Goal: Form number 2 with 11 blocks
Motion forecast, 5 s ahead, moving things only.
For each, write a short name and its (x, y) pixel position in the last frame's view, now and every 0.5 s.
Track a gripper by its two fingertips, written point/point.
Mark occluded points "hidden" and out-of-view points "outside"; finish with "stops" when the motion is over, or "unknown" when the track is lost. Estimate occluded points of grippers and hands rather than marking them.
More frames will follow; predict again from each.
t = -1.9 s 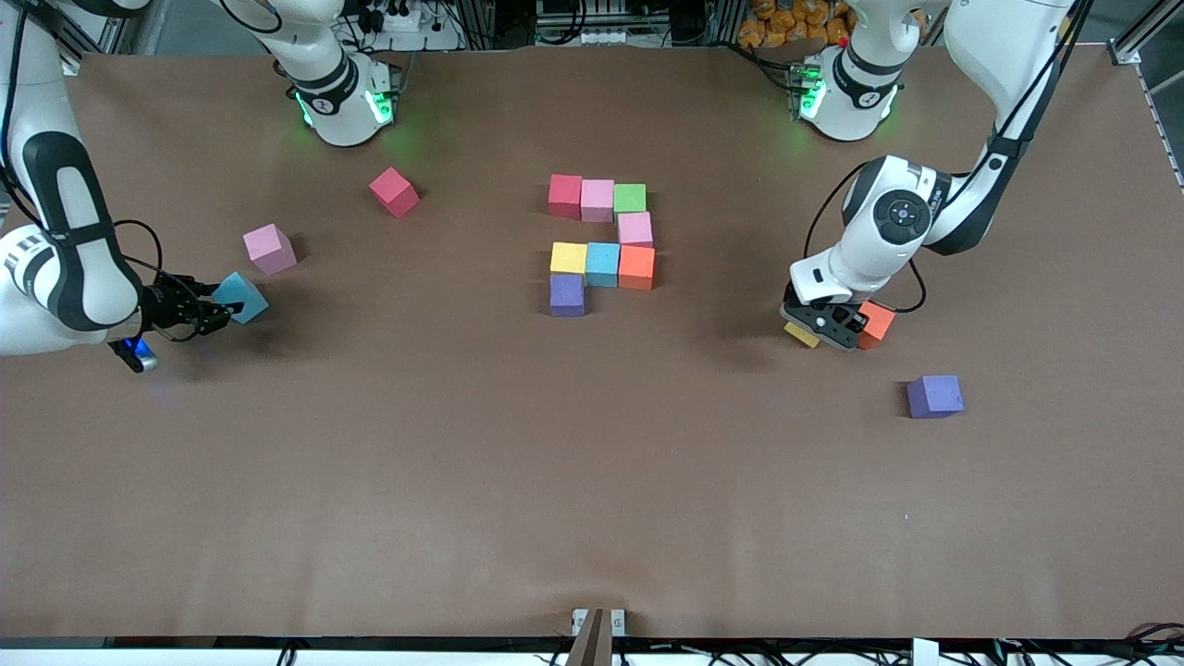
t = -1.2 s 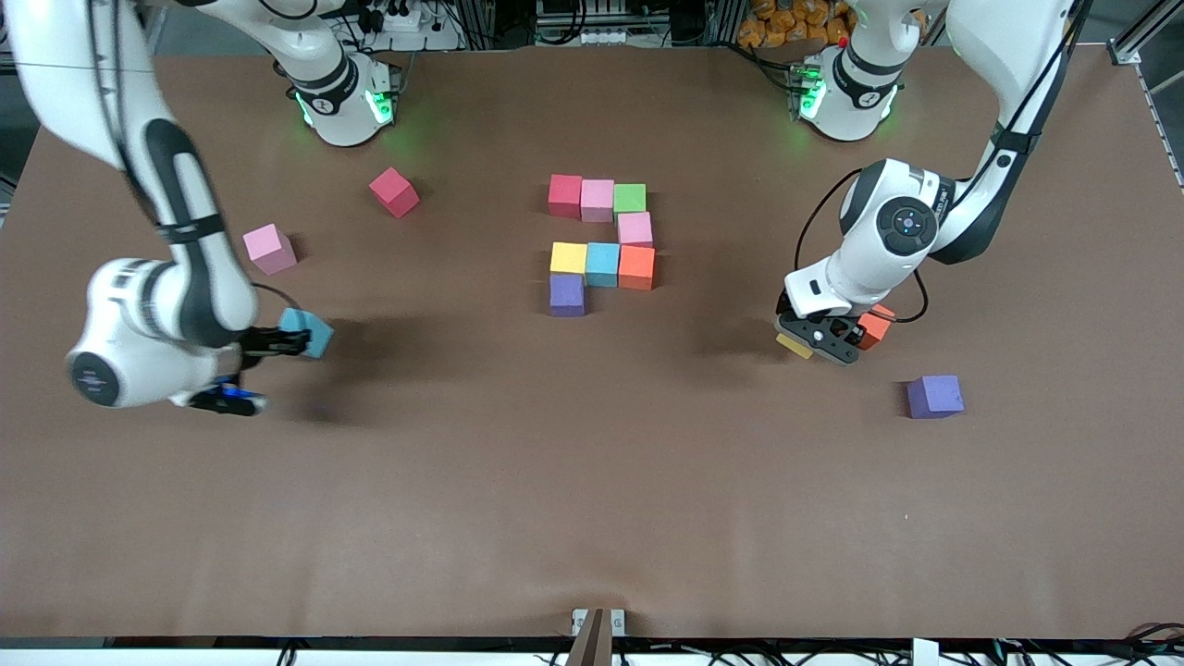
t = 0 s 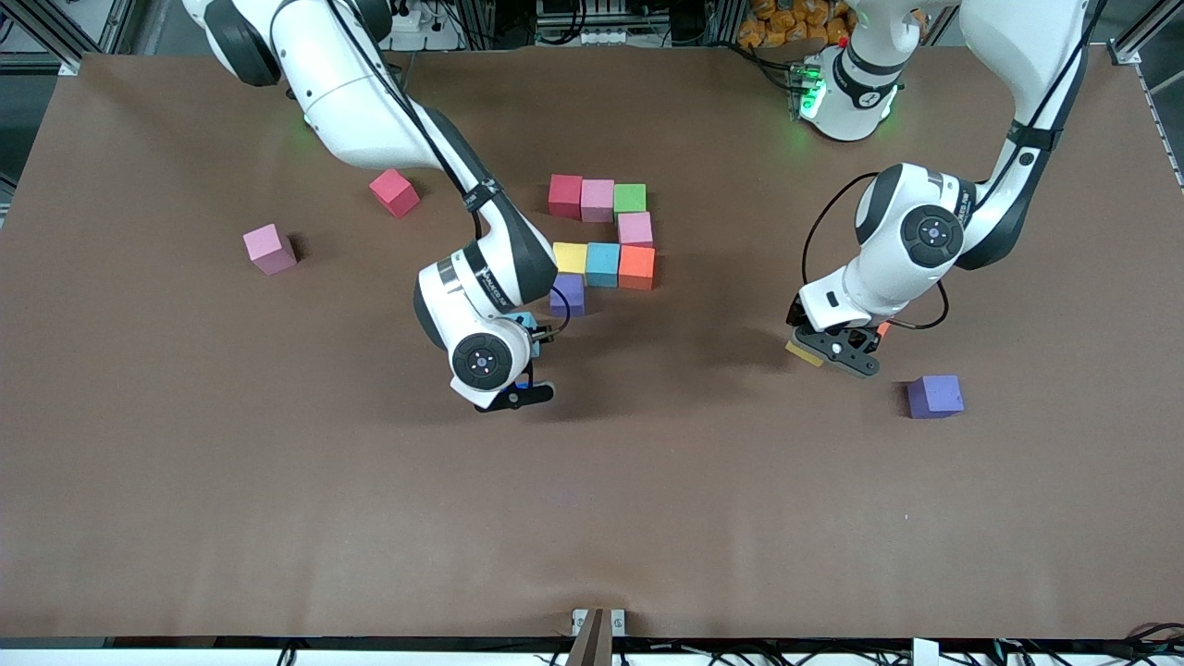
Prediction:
light blue cube: (522, 335) (534, 337) (546, 340) (557, 342) (559, 342) (562, 342) hidden hidden hidden hidden hidden
robot's right gripper: (503, 338)/(529, 333) (519, 347)/(545, 346) (531, 348)/(557, 347) (541, 342)/(567, 341) (548, 335)/(574, 335) stops

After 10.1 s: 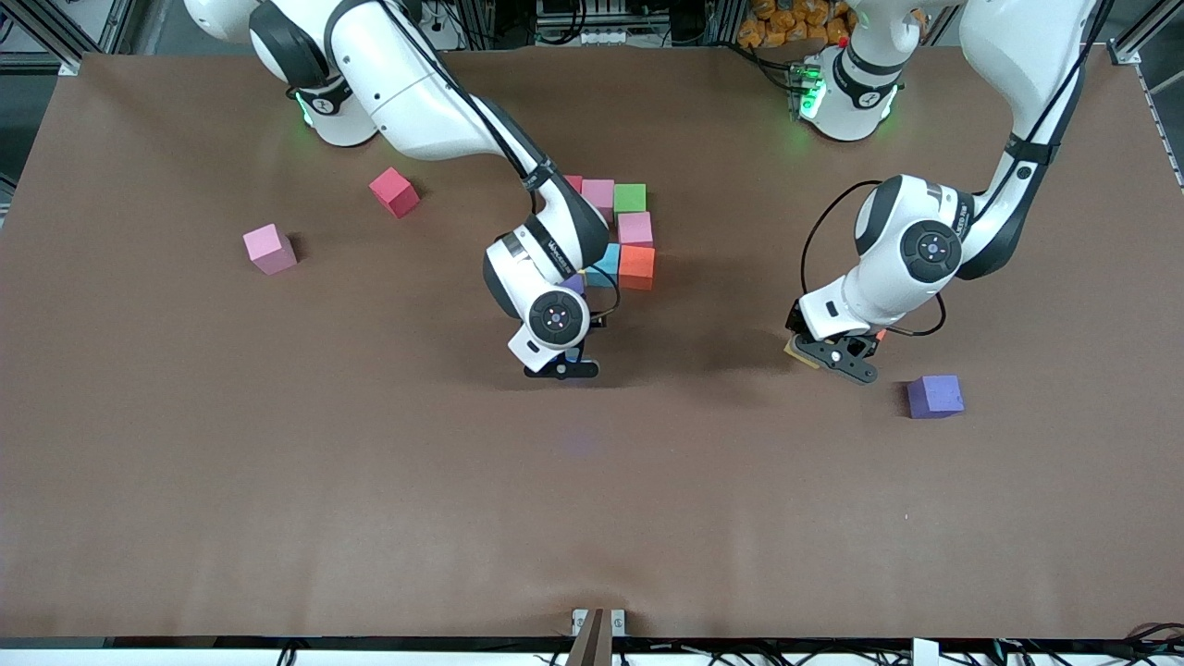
yellow cube: (807, 344) (807, 344) (807, 344) (795, 346) (770, 351) (746, 355) (690, 355) (633, 355) (619, 347) (612, 338) (607, 337)
robot's left gripper: (796, 340)/(825, 354) (796, 340)/(825, 354) (796, 340)/(825, 354) (797, 344)/(827, 358) (792, 349)/(823, 362) (735, 349)/(765, 364) (653, 353)/(675, 377) (615, 339)/(627, 366) (607, 330)/(614, 358) (602, 322)/(607, 350) (596, 319)/(600, 347)
robot's right gripper: (541, 320)/(587, 320) (542, 321)/(589, 320) (545, 321)/(593, 320) (534, 323)/(585, 323) (421, 359)/(478, 360) (271, 371)/(334, 371) (180, 347)/(248, 347) (152, 296)/(226, 291) (146, 262)/(221, 254) (69, 257)/(147, 251) (31, 272)/(107, 273)

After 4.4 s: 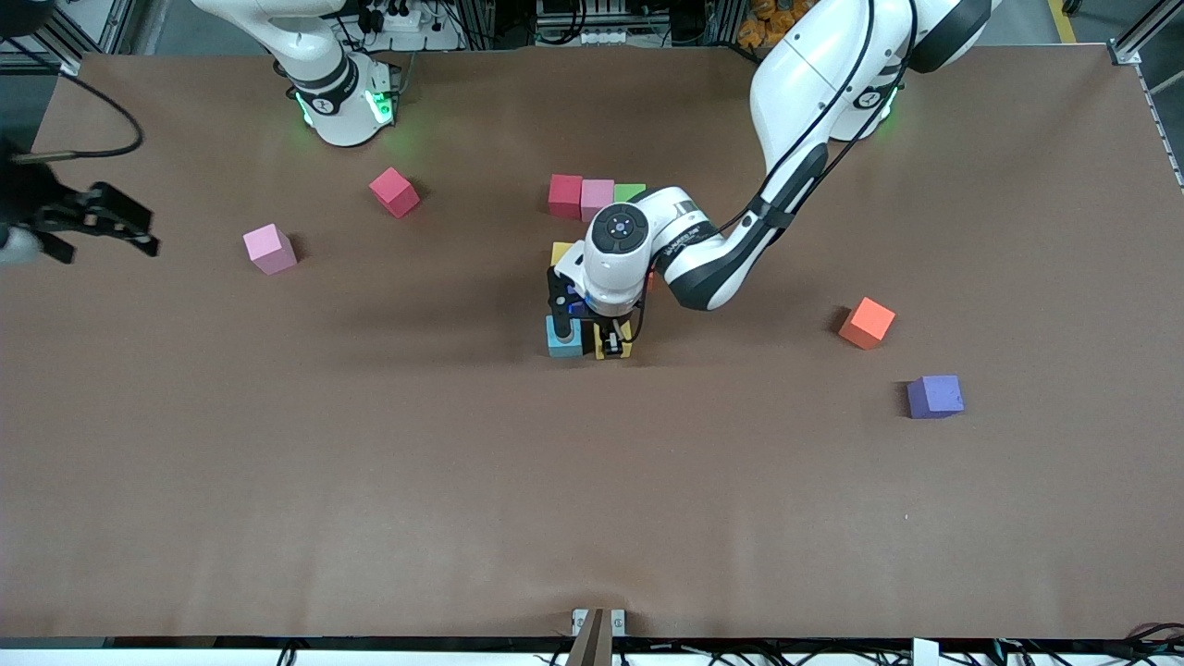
robot's left gripper: (602, 322)/(607, 350) (596, 319)/(601, 346) (593, 318)/(597, 346) (591, 320)/(595, 347) (589, 319)/(593, 348) (590, 311)/(596, 355) (594, 311)/(601, 355) (600, 303)/(607, 348) (635, 310)/(649, 357) (711, 315)/(749, 356) (760, 309)/(819, 332)
robot's right gripper: (84, 257)/(161, 250) (28, 269)/(104, 270) (34, 288)/(110, 288) (43, 294)/(120, 291) (55, 299)/(131, 295) (64, 300)/(140, 292) (46, 296)/(122, 289) (39, 291)/(115, 280) (42, 287)/(118, 273) (35, 283)/(108, 269) (27, 268)/(98, 265)

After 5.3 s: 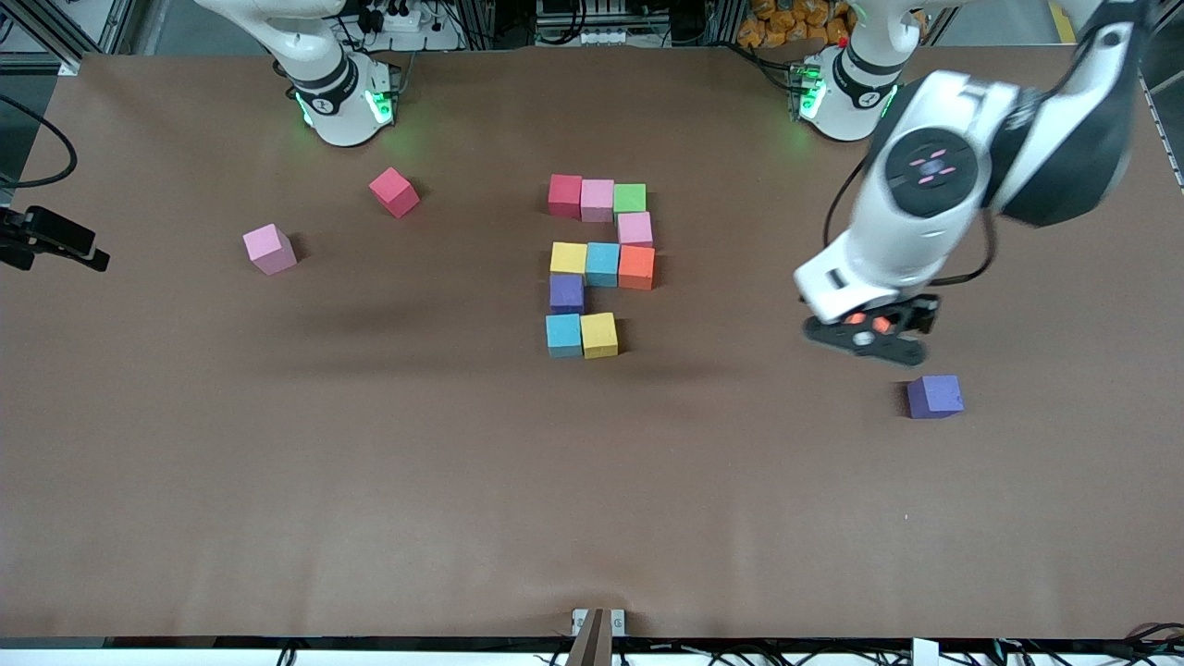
robot's left gripper: (823, 313)/(891, 330) (891, 304)/(963, 316) (877, 309)/(941, 320) (856, 298)/(912, 317) (858, 291)/(908, 317) (859, 301)/(903, 328) (863, 304)/(907, 329) (859, 306)/(902, 331) (855, 307)/(898, 331) (853, 308)/(892, 330) (858, 314)/(885, 329)
robot's right gripper: (35, 264)/(105, 265) (44, 263)/(114, 263) (44, 263)/(113, 263) (44, 263)/(113, 263) (41, 257)/(111, 257) (40, 252)/(110, 250) (38, 251)/(109, 250) (30, 249)/(102, 247) outside/(73, 240) outside/(61, 234) (5, 246)/(82, 240)

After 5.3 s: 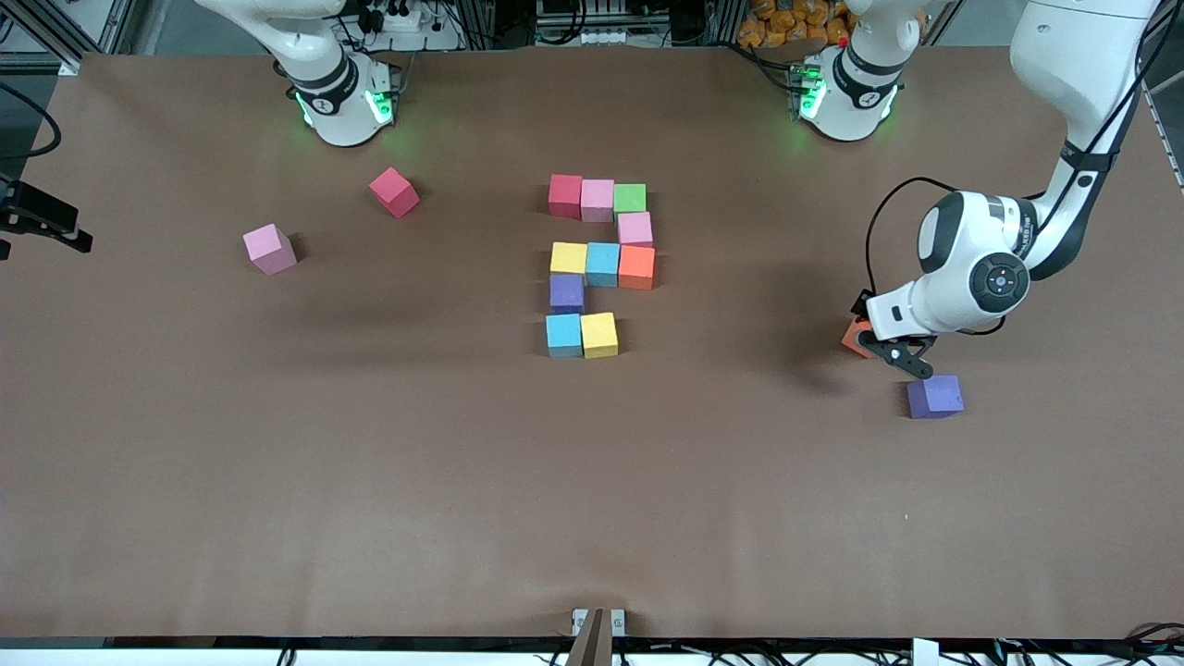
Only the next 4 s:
orange cube: (866, 335) (811, 345) (758, 355) (728, 354) (698, 353) (668, 352) (656, 346) (645, 338) (644, 335)
robot's left gripper: (860, 320)/(886, 335) (823, 335)/(847, 355) (752, 335)/(771, 359) (703, 335)/(714, 364) (685, 338)/(692, 366) (677, 332)/(681, 360) (665, 328)/(667, 357) (651, 323)/(652, 351) (648, 318)/(648, 345)

